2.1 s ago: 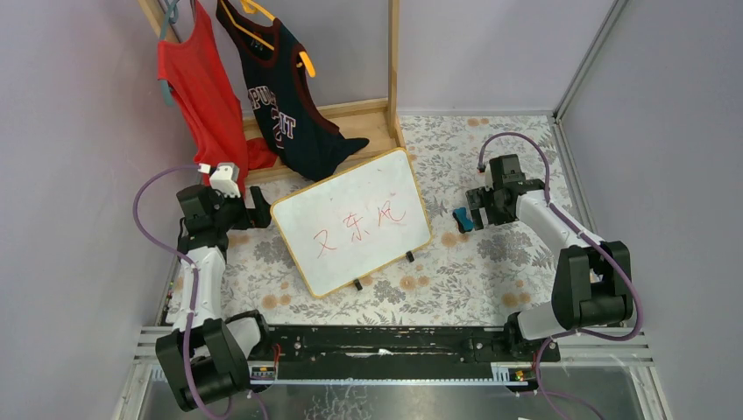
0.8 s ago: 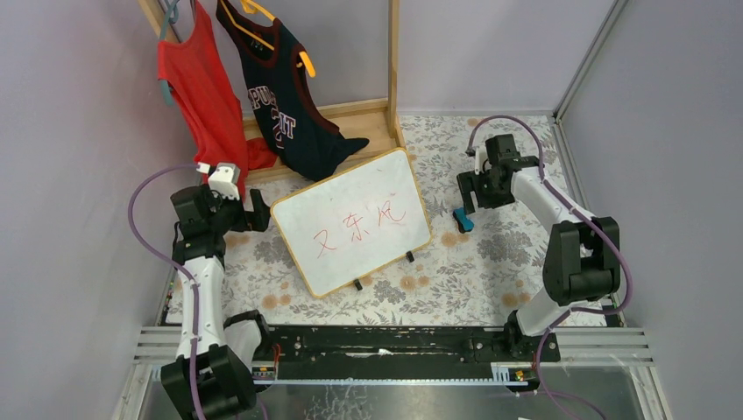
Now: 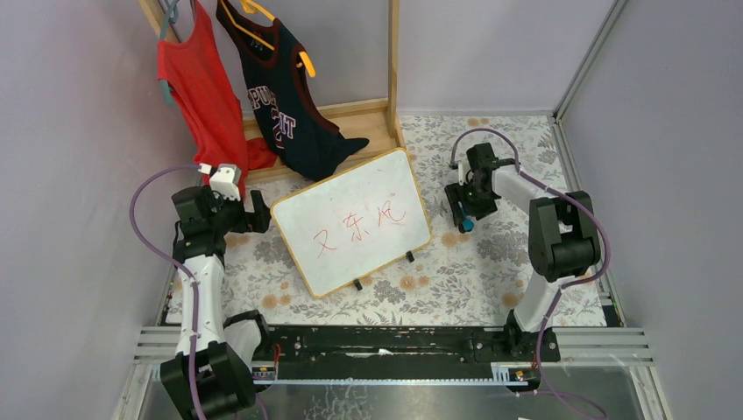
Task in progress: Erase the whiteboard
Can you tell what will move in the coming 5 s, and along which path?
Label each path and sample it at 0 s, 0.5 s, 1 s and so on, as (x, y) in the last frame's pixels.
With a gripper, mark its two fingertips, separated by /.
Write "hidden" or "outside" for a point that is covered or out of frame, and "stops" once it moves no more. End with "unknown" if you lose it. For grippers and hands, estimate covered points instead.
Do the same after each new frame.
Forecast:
blue eraser: (463, 219) (463, 219) (466, 219) (466, 218) (473, 207) (480, 207) (478, 209) stops
left gripper: (255, 191)/(264, 231) (257, 193)/(265, 233) (257, 194)/(265, 234) (258, 195)/(265, 236) (257, 192)/(265, 233) (254, 178)/(262, 220) (246, 149)/(256, 188) (252, 149)/(268, 179) (259, 174)/(275, 199) (265, 186)/(279, 208) (270, 192)/(283, 213)
right gripper: (456, 222)/(475, 217) (457, 222)/(474, 217) (460, 219)/(472, 216) (460, 217)/(471, 215) (469, 203)/(478, 207) stops

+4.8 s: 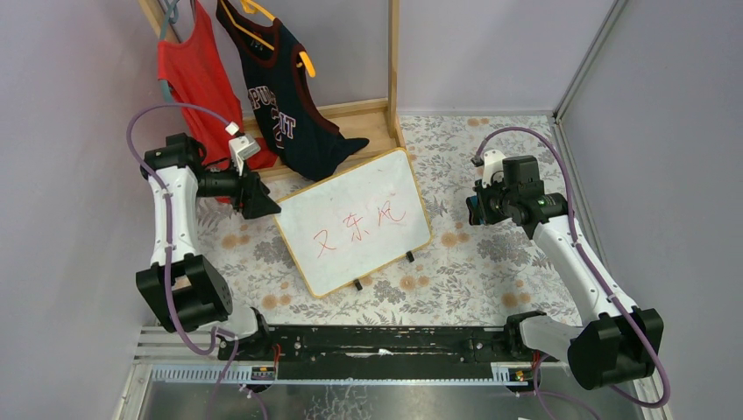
blue eraser: (474, 210) (474, 210) (474, 210) (474, 210) (470, 211) (431, 204) (387, 215) (338, 239) (315, 249) (308, 246) (328, 236)
left gripper: (268, 190)/(281, 211) (275, 196)/(286, 215) (279, 200)/(290, 217) (282, 205)/(289, 216) (288, 211)/(289, 216) stops
right gripper: (472, 201)/(477, 220) (472, 201)/(477, 220) (472, 201)/(477, 220) (472, 201)/(477, 220) (469, 202)/(474, 222) (429, 195)/(437, 214) (385, 208)/(391, 223) (340, 233)/(335, 244) (317, 243)/(311, 254) (310, 240)/(305, 251) (332, 230)/(325, 240)

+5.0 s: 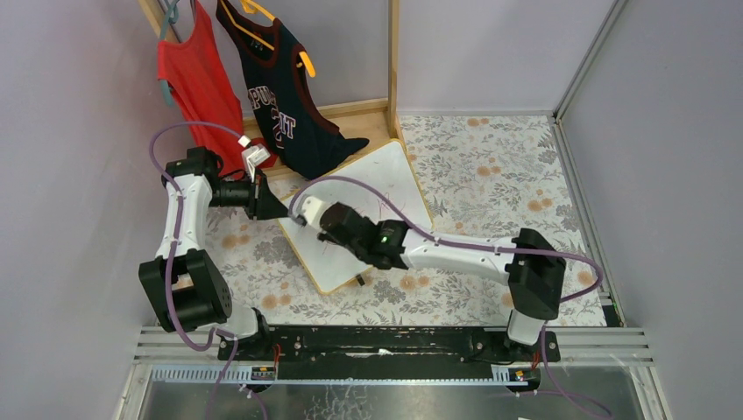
blue eraser: (329, 236) (336, 223) (317, 252) (325, 236) (326, 229) (313, 249) (328, 241) (338, 229) (323, 263) (334, 250) (352, 223)
right gripper: (332, 230)/(325, 240) (339, 217)/(333, 227) (319, 246)/(313, 257) (328, 230)/(322, 241) (329, 223)/(323, 233) (316, 243)/(310, 254) (332, 235)/(325, 245) (342, 223)/(335, 234) (326, 257)/(319, 268) (337, 244)/(330, 255) (356, 217)/(349, 228)

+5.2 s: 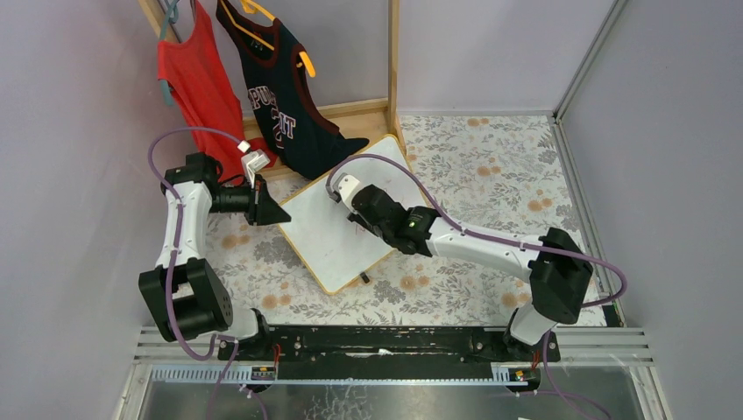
blue eraser: (356, 218) (333, 239) (347, 220) (368, 195) (354, 229) (369, 219) (367, 221) (350, 237) (368, 210) (369, 211) (353, 237)
right gripper: (360, 212)/(353, 223) (337, 233)/(330, 243) (351, 214)/(343, 224) (372, 190)/(363, 199) (358, 224)/(351, 234) (373, 213)/(365, 223) (371, 215)/(363, 225) (353, 231)/(346, 242) (373, 205)/(364, 214) (373, 205)/(364, 215) (357, 231)/(349, 241)

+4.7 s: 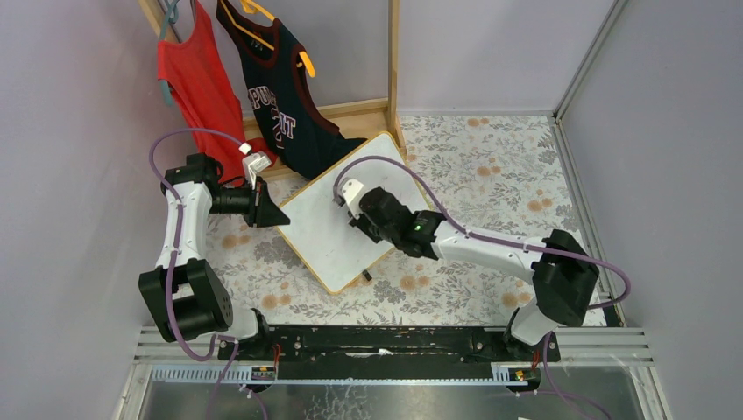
blue eraser: (360, 224) (347, 248) (372, 222) (389, 203) (373, 183) (379, 191) (386, 197) (397, 192) (405, 187) (384, 189) (382, 189)
right gripper: (365, 218)/(355, 227) (351, 242)/(344, 253) (377, 216)/(368, 225) (393, 198)/(384, 207) (378, 178)/(369, 188) (384, 185)/(375, 195) (391, 191)/(382, 200) (401, 187)/(393, 197) (408, 181)/(401, 193) (388, 183)/(382, 195) (386, 183)/(380, 195)

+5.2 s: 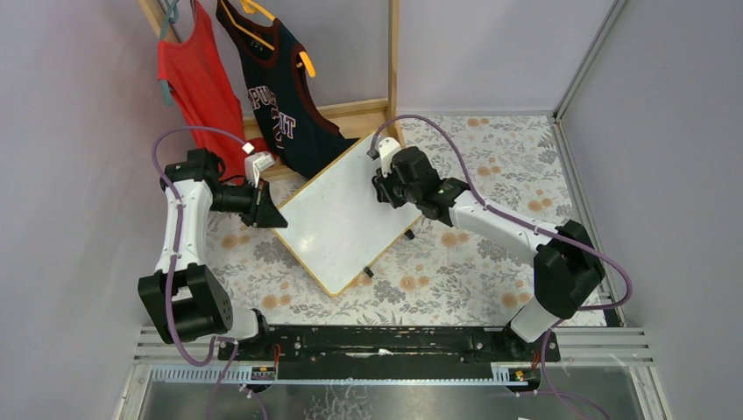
blue eraser: (382, 189) (384, 187) (380, 194) (394, 188) (377, 207) (396, 196) (398, 195) (358, 226) (332, 261) (331, 261) (340, 246)
right gripper: (385, 183)/(380, 195) (388, 181)/(382, 193) (383, 188)/(377, 199) (398, 182)/(392, 194) (380, 201)/(374, 213) (400, 190)/(394, 202) (402, 189)/(396, 201) (362, 220)/(356, 231) (336, 256)/(329, 266) (334, 256)/(327, 266) (344, 240)/(337, 251)

